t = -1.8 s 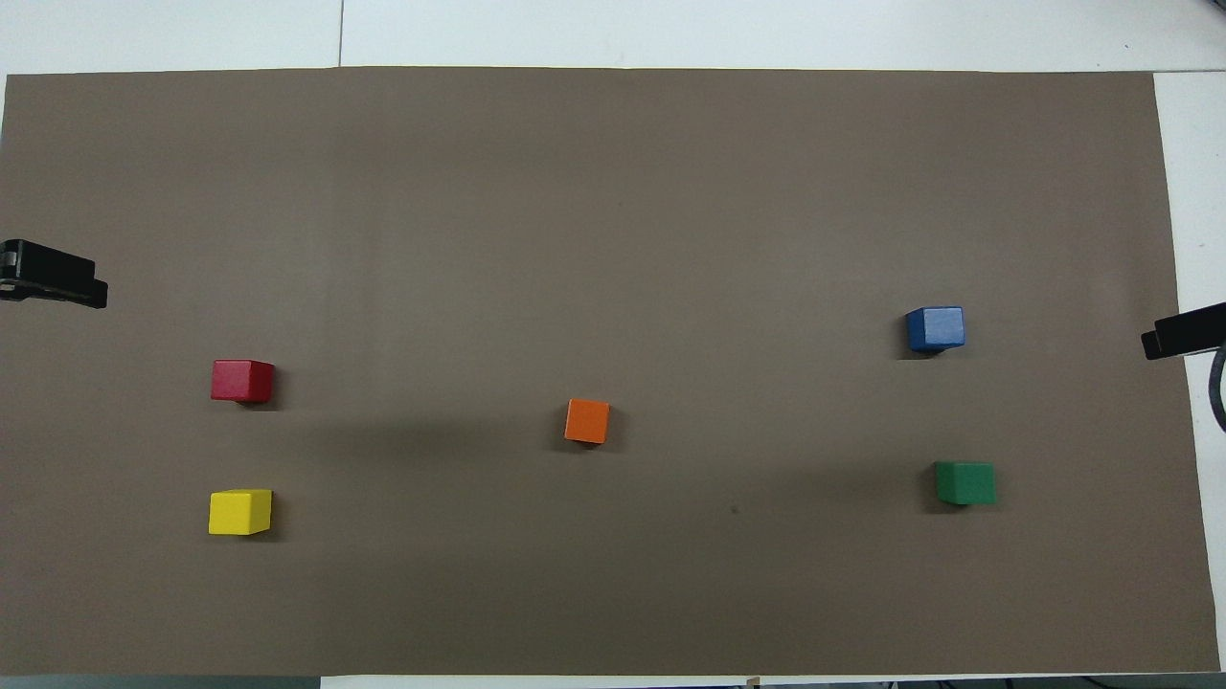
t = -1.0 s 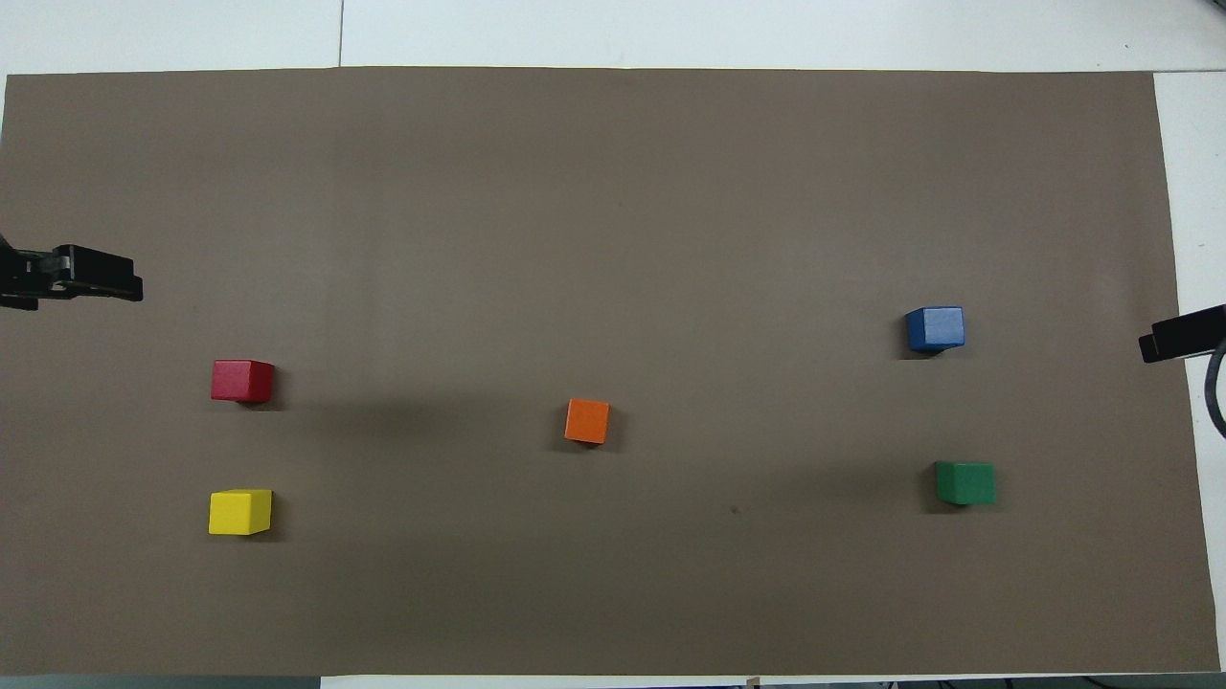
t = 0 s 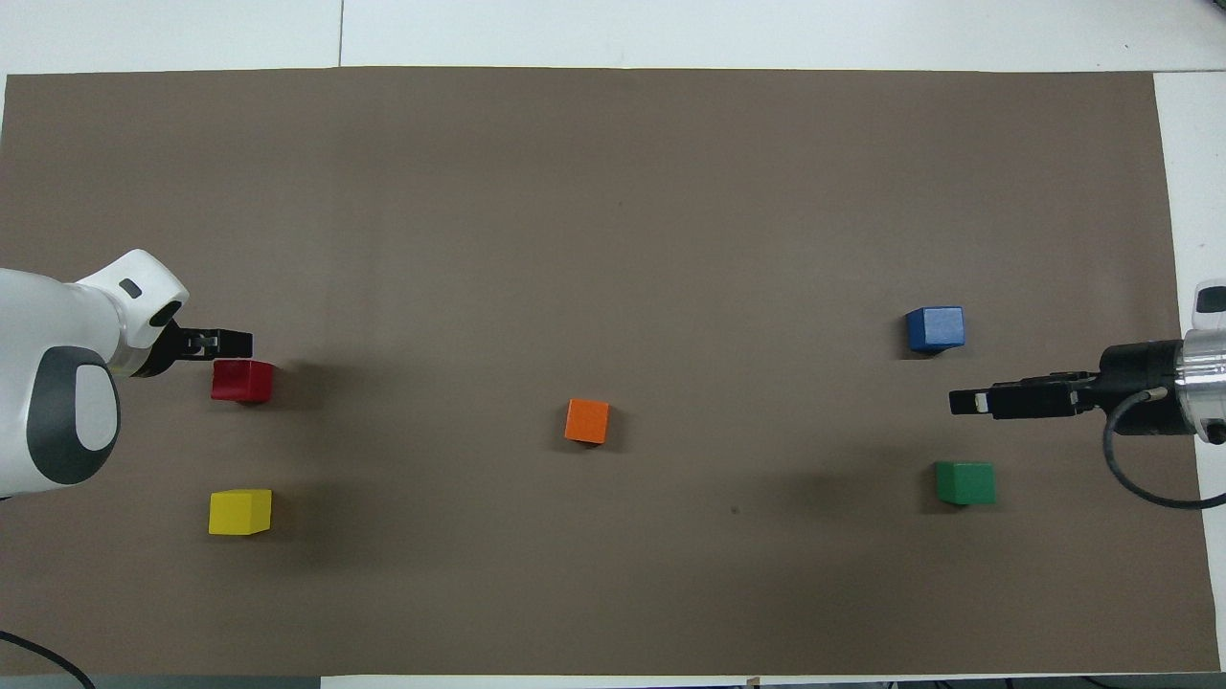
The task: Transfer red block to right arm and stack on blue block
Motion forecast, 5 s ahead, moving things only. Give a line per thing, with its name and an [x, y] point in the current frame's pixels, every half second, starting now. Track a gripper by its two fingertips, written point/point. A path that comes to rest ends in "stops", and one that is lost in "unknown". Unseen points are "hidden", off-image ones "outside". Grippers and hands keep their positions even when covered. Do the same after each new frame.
red block: [243, 381] [243, 381] [238, 380] [260, 362] [307, 361] [424, 360] [550, 377] [569, 401] [580, 427] stops
robot's left gripper: [243, 346]/[172, 348] [259, 366]/[191, 364] [256, 371]/[217, 370] [279, 339]/[235, 356] [371, 357]/[338, 404] [481, 349]/[474, 411] [539, 353]/[545, 413] [575, 392]/[579, 452] [571, 401]/[575, 460] stops
robot's right gripper: [993, 392]/[952, 401] [917, 398]/[926, 407] [850, 442]/[897, 450] [804, 474]/[875, 471] [721, 447]/[792, 440] [648, 428]/[710, 436] [602, 429]/[662, 443] [581, 416]/[644, 429] [559, 421]/[623, 434] [556, 423]/[603, 433] [555, 424]/[600, 433]

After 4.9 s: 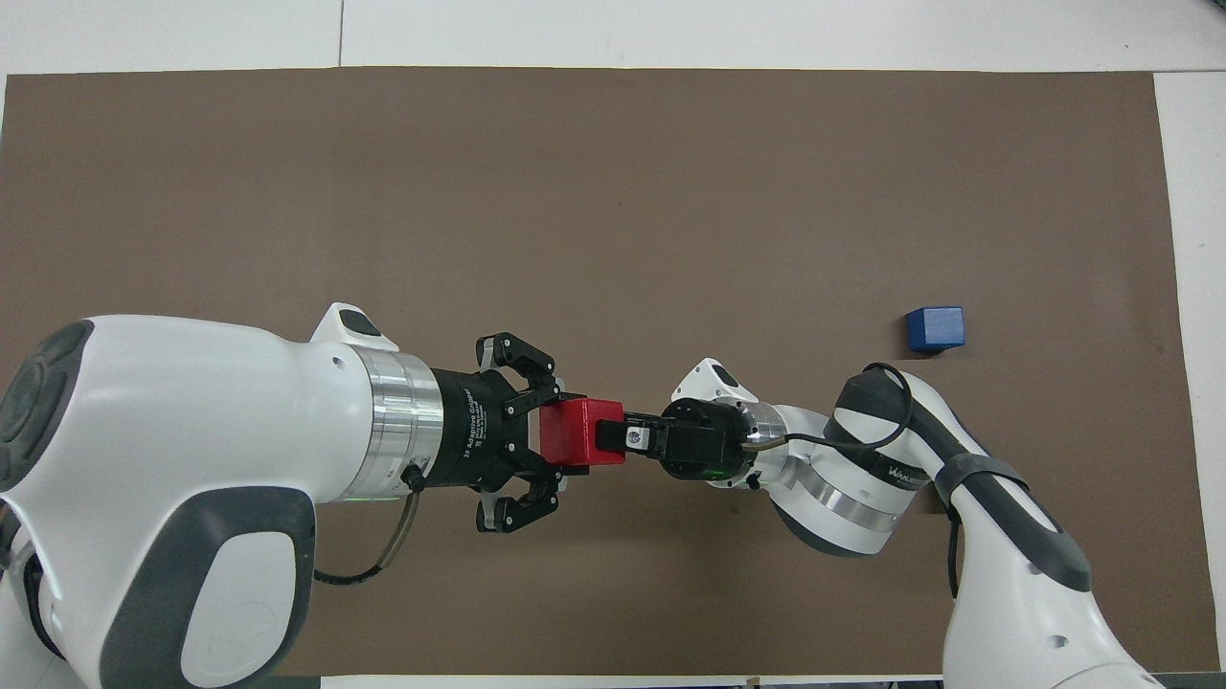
red block: [582, 433] [590, 438] [591, 412] [626, 394] [762, 406] [870, 404] [950, 385] [974, 354] [962, 331] stops
robot's left gripper: [573, 403]/[575, 464] [535, 383]/[536, 483] [383, 379]/[364, 484] [221, 376]/[158, 448] [158, 354]/[67, 393] [118, 295]/[9, 317] [130, 322]/[19, 338] [132, 343]/[22, 359] [133, 328]/[23, 344] [142, 321]/[34, 337] [148, 321]/[41, 337]
robot's right gripper: [556, 424]/[600, 432] [553, 424]/[592, 432] [551, 418]/[588, 425] [587, 379]/[595, 374] [745, 398]/[723, 398] [908, 391]/[862, 396] [991, 373]/[944, 376] [983, 344]/[940, 345] [973, 323]/[930, 323] stops

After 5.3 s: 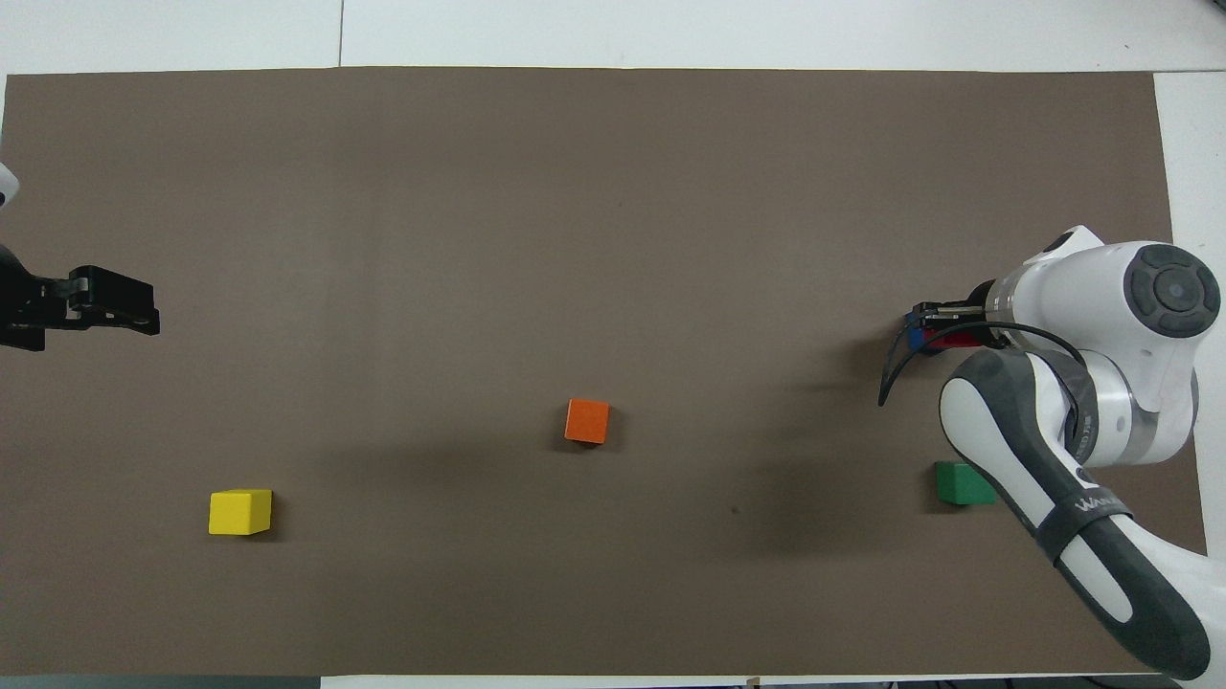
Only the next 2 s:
robot's right gripper: [961, 318]/[921, 317] [978, 317]/[919, 315] [989, 312]/[918, 310] [1097, 271]/[1008, 282] [1216, 340]/[1110, 352]

